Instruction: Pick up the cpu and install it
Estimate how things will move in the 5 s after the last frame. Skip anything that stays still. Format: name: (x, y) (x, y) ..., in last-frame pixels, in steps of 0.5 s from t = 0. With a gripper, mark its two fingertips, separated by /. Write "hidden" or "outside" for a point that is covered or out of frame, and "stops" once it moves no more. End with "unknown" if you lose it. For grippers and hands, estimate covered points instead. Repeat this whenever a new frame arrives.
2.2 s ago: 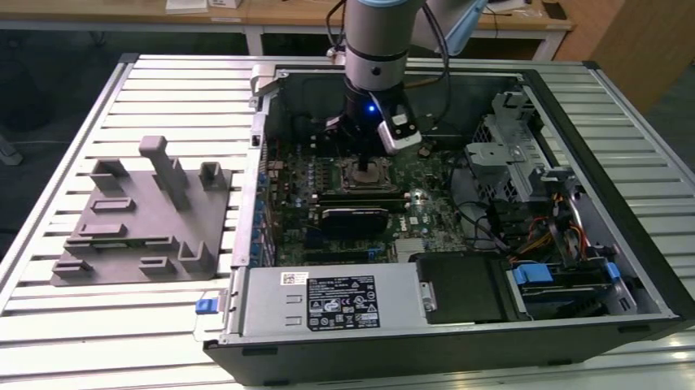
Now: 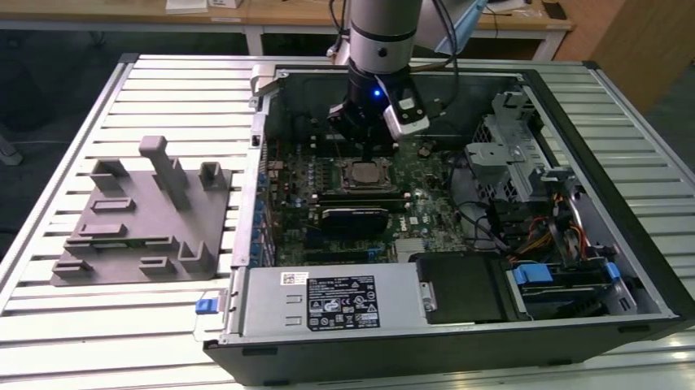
gripper: (366, 163)/(366, 163) (366, 163)/(366, 163) (363, 163)/(362, 163) (354, 163)/(354, 163) (346, 164)/(346, 164) (341, 165)/(340, 165) (338, 164)/(338, 164) (338, 161)/(338, 161) (339, 158)/(338, 158) (334, 157)/(334, 157) (331, 155)/(331, 155)

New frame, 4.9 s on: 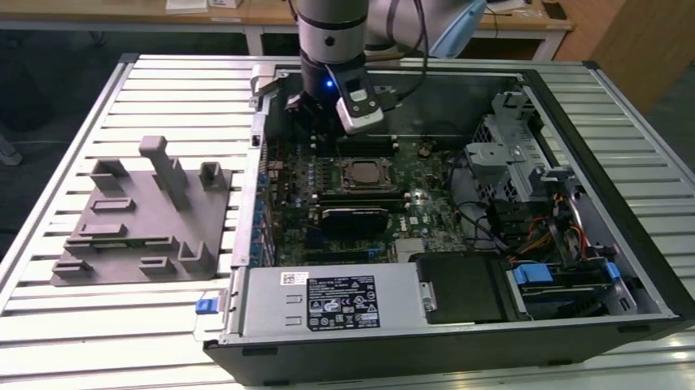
metal CPU socket lever: (336, 147) (336, 147) (336, 147) (336, 147) (336, 147) (337, 146) (338, 145) (346, 144) (357, 149) stops
gripper: (332, 156)/(331, 156) (329, 152)/(329, 152) (326, 148)/(326, 148) (324, 143)/(324, 143) (324, 142)/(323, 142) (325, 142)/(324, 142) (329, 142)/(329, 142) (338, 142)/(338, 142) (347, 142)/(347, 142) stops

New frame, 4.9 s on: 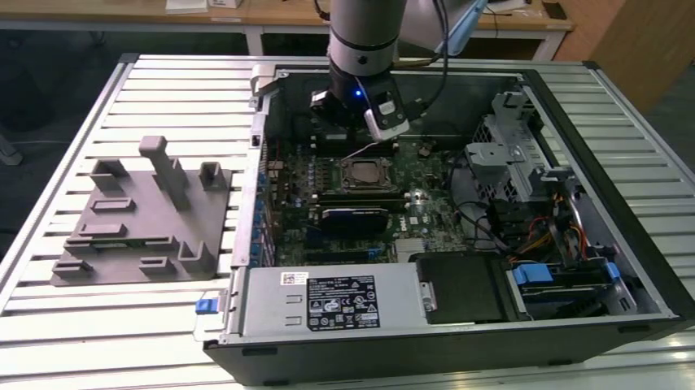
gripper: (351, 143)/(351, 143) (353, 144)/(353, 144) (355, 145)/(355, 145) (356, 146)/(355, 146) (356, 147)/(356, 146) (359, 149)/(358, 149) (361, 150)/(361, 150) (362, 153)/(362, 153) stops

